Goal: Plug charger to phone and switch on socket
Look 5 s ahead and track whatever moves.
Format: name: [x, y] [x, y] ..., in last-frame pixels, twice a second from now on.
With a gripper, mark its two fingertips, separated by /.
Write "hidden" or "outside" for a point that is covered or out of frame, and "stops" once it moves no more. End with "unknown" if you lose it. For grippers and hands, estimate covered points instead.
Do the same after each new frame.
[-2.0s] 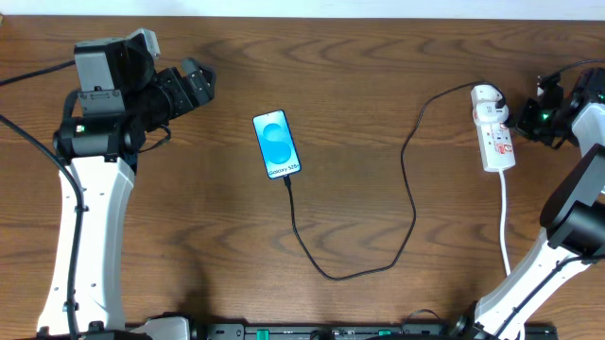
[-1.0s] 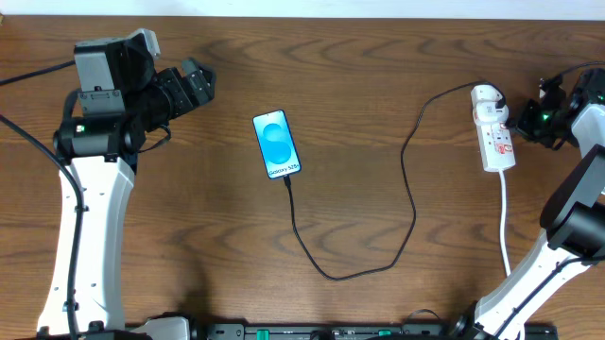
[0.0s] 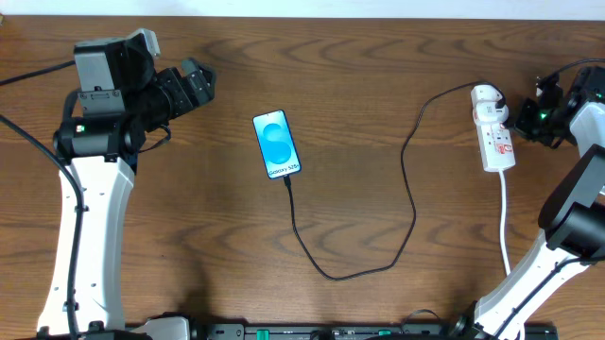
robot's right gripper: [507, 121]/[507, 121] [506, 122]/[506, 122] [505, 121]/[505, 121] [505, 121]/[505, 121] [504, 121]/[504, 121] [503, 124]/[503, 124] [505, 122]/[505, 122] [506, 122]/[506, 122] [509, 117]/[509, 117] [511, 109]/[511, 109] [511, 111]/[511, 111]

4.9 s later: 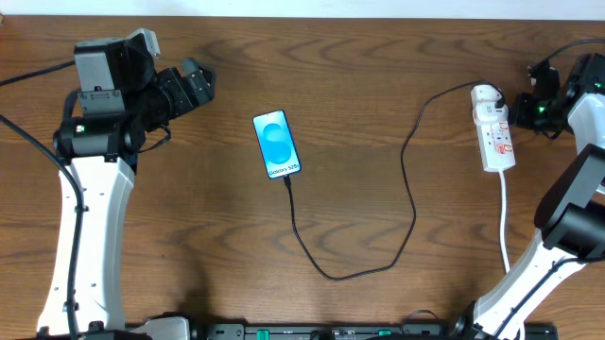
robot's right gripper: [511, 111]/[511, 111] [514, 103]/[514, 103] [498, 80]/[498, 80] [444, 87]/[444, 87] [449, 77]/[451, 77] [438, 79]/[483, 70] [441, 75]/[487, 66] [458, 54]/[512, 40] [467, 78]/[531, 59] [450, 162]/[509, 146] [437, 193]/[493, 179]

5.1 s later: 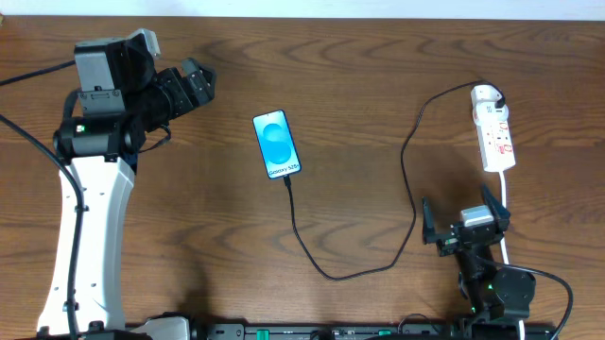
robot's left gripper: [177, 88]/[218, 69] [177, 88]/[218, 69] [177, 88]/[218, 69] [169, 91]/[214, 75] [162, 129]/[215, 132] [164, 183]/[215, 183] [163, 197]/[213, 196] [158, 195]/[210, 194] stops

